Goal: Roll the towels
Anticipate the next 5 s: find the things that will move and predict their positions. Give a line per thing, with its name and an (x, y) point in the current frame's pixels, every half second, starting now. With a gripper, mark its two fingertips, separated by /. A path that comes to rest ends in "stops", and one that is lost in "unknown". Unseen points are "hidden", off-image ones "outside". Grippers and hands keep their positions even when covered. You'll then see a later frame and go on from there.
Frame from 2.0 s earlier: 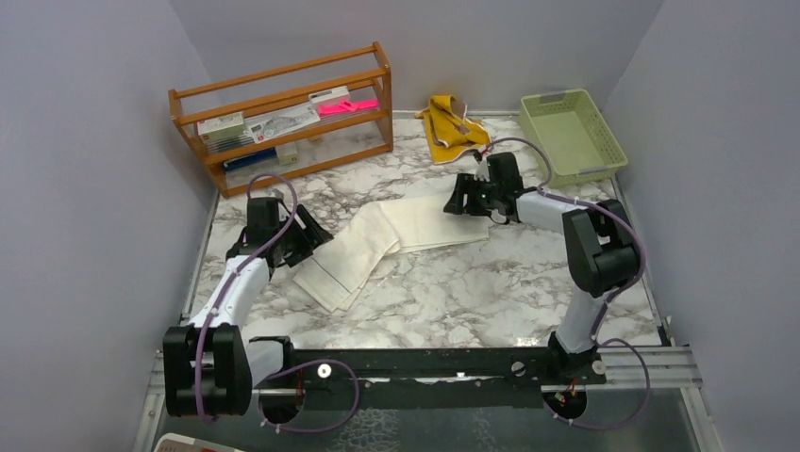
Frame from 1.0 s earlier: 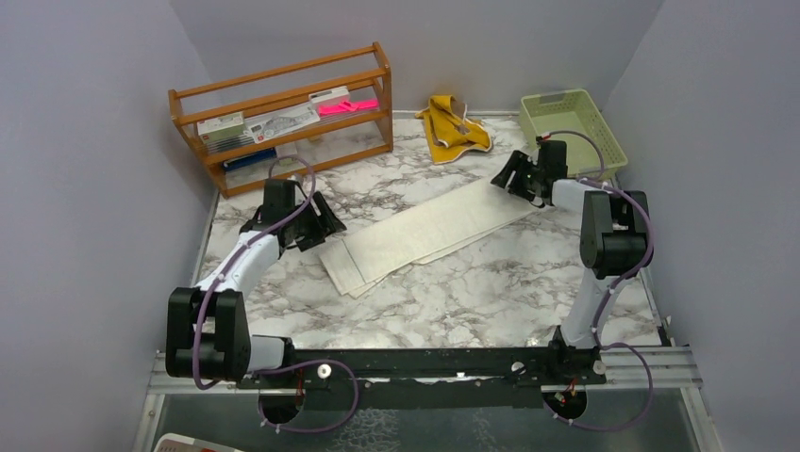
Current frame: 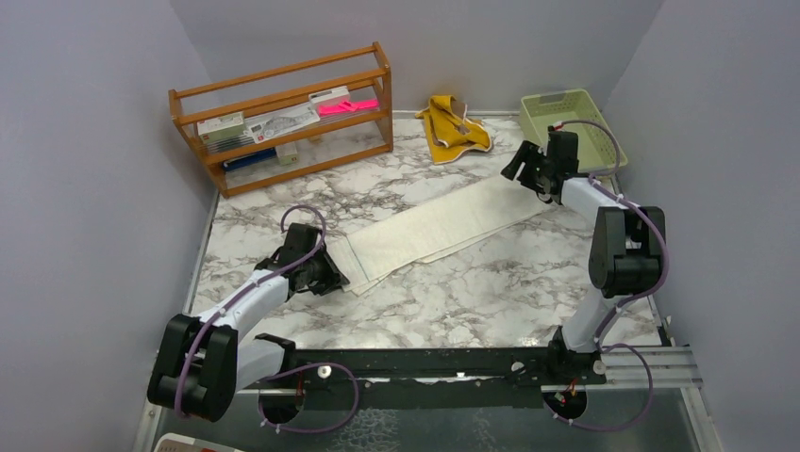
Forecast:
cream white towel: (436, 228) (437, 228) (437, 227) (434, 229) (430, 229) (422, 227) (414, 226) (416, 226) (413, 226) (409, 228) (404, 228)
robot's left gripper: (344, 284)/(348, 281) (346, 278)/(346, 278) (353, 275)/(353, 274) (358, 290)/(358, 290) (350, 279)/(350, 279) (319, 261)/(319, 260) (319, 222)/(320, 222) (332, 259)/(332, 258) (313, 263)/(313, 262) (305, 254)/(305, 253) (299, 265)/(300, 265)
robot's right gripper: (504, 172)/(523, 181) (505, 169)/(524, 178) (505, 170)/(524, 179) (498, 186)/(516, 195) (497, 186)/(515, 195) (496, 189)/(515, 198) (493, 184)/(512, 192) stops

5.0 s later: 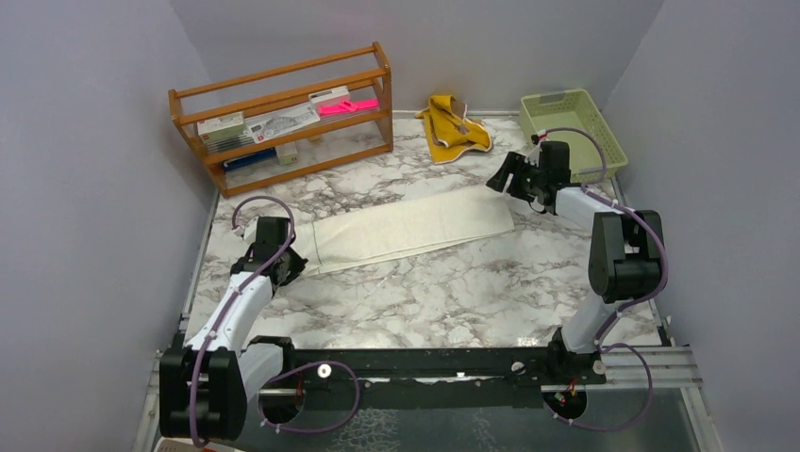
cream white towel: (404, 228) (397, 231) (398, 231) (408, 229) (414, 228) (416, 227) (416, 226) (416, 226) (405, 226) (383, 226) (375, 230)
robot's left gripper: (298, 267)/(299, 267) (295, 268)/(296, 268) (290, 273)/(295, 268) (287, 276)/(307, 258) (302, 265)/(308, 260) (305, 254)/(315, 246) (297, 250)/(311, 237) (310, 254)/(321, 244) (313, 254)/(314, 253) (269, 238)/(269, 238) (267, 228)/(268, 227)
robot's right gripper: (489, 183)/(507, 189) (468, 196)/(487, 201) (476, 202)/(494, 209) (481, 197)/(499, 205) (492, 189)/(509, 198) (489, 187)/(505, 195) (488, 186)/(503, 194) (487, 187)/(502, 194) (487, 187)/(502, 194) (453, 204)/(469, 212) (457, 183)/(479, 191)

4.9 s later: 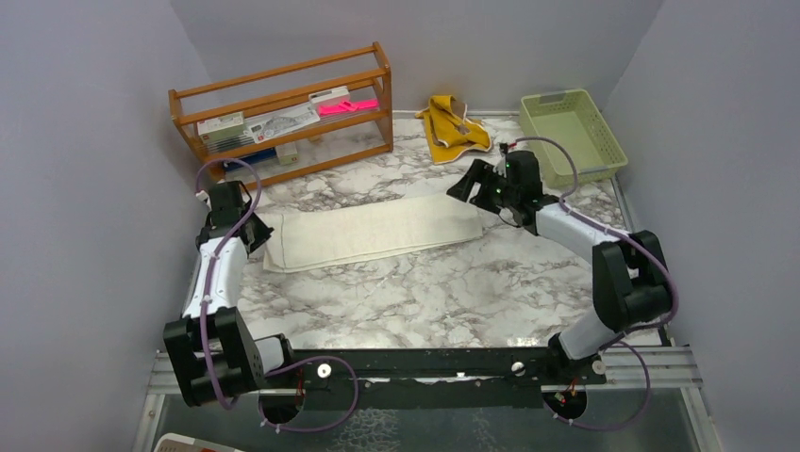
cream white towel: (374, 232) (380, 222) (395, 223) (406, 221) (416, 219) (420, 220) (424, 221) (424, 221) (424, 221) (429, 216) (427, 213)
robot's left gripper: (265, 236)/(266, 236) (292, 198)/(293, 197) (338, 185)/(339, 185) (393, 178)/(394, 178) (433, 184)/(433, 184) (456, 198)/(457, 198) (456, 205)/(468, 205) (416, 186)/(440, 183) (388, 213)/(407, 208) (391, 231)/(411, 225) (401, 235)/(424, 227)
robot's right gripper: (449, 192)/(470, 200) (479, 185)/(503, 194) (495, 182)/(521, 193) (501, 186)/(527, 197) (508, 190)/(536, 201) (507, 194)/(535, 204) (505, 197)/(533, 207) (463, 199)/(487, 202) (437, 201)/(455, 205) (420, 176)/(437, 177) (398, 172)/(418, 168)

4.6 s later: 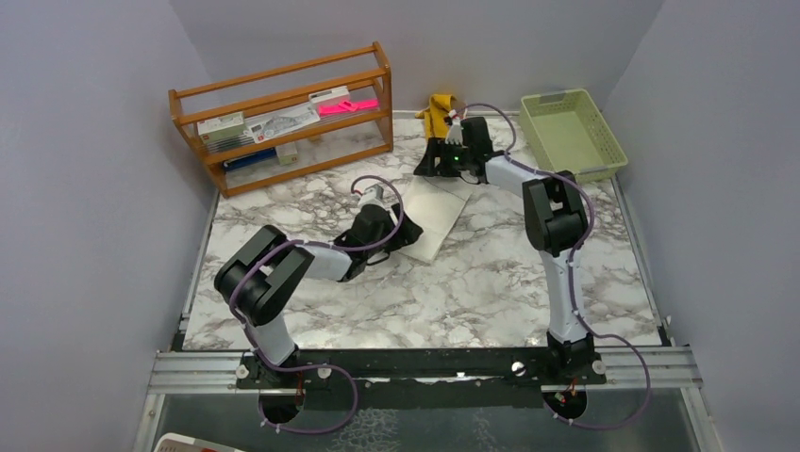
cream white towel: (430, 215) (426, 213) (422, 211) (422, 211) (419, 218) (414, 227) (414, 230) (414, 231) (414, 231) (421, 219) (421, 218)
robot's left gripper: (401, 237)/(420, 230) (397, 223)/(421, 216) (354, 225)/(379, 218) (356, 230)/(381, 225) (358, 230)/(383, 225) (362, 229)/(385, 225) (368, 228)/(389, 225) (390, 242)/(407, 239) (398, 245)/(415, 239) stops
robot's right gripper: (413, 174)/(430, 174) (403, 167)/(423, 161) (422, 267)/(430, 231) (416, 260)/(415, 236) (416, 252)/(416, 250) (402, 258)/(402, 256) (404, 260)/(405, 259) (411, 261)/(412, 261) (411, 258)/(415, 261) (416, 232)/(434, 228) (437, 237)/(455, 222)

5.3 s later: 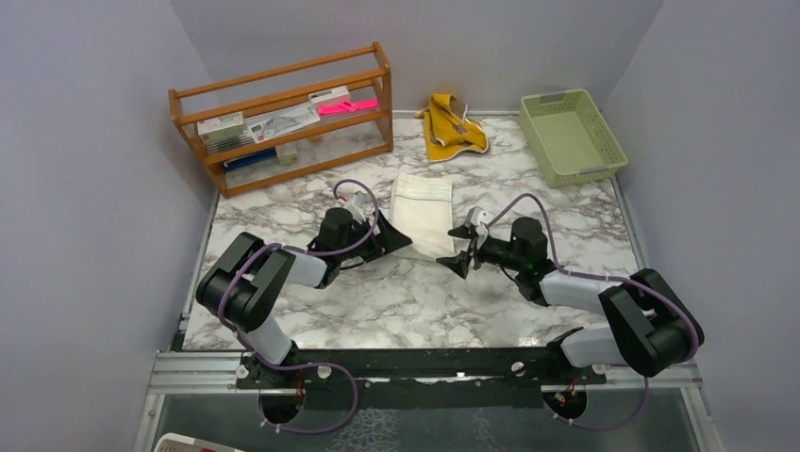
robot's left gripper: (395, 248)/(411, 240) (395, 247)/(411, 239) (393, 247)/(410, 239) (391, 245)/(408, 237) (377, 221)/(394, 215) (377, 225)/(394, 219) (381, 228)/(397, 223) (397, 243)/(397, 243) stops
robot's right gripper: (437, 258)/(447, 232) (416, 254)/(420, 228) (420, 259)/(422, 235) (423, 254)/(424, 243) (412, 256)/(413, 254) (405, 271)/(405, 269) (402, 266)/(403, 266) (403, 265)/(404, 265) (403, 265)/(404, 265) (405, 245)/(418, 241) (436, 211)/(461, 195)

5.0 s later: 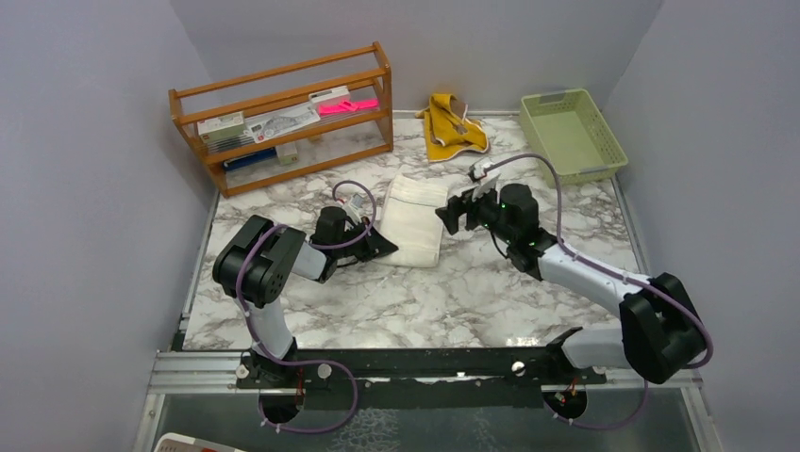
robot's left gripper: (396, 247)/(396, 247) (396, 246)/(396, 246) (396, 245)/(397, 245) (386, 234)/(386, 234) (368, 213)/(368, 212) (372, 216)/(373, 216) (387, 232)/(387, 231) (394, 247)/(394, 246) stops
robot's right gripper: (436, 210)/(460, 194) (414, 288)/(414, 259) (409, 268)/(407, 255) (409, 261)/(409, 259) (402, 254)/(403, 252) (406, 262)/(407, 262) (415, 258)/(415, 259) (415, 254)/(416, 254) (421, 223)/(432, 219) (406, 271)/(409, 249) (402, 262)/(404, 245)

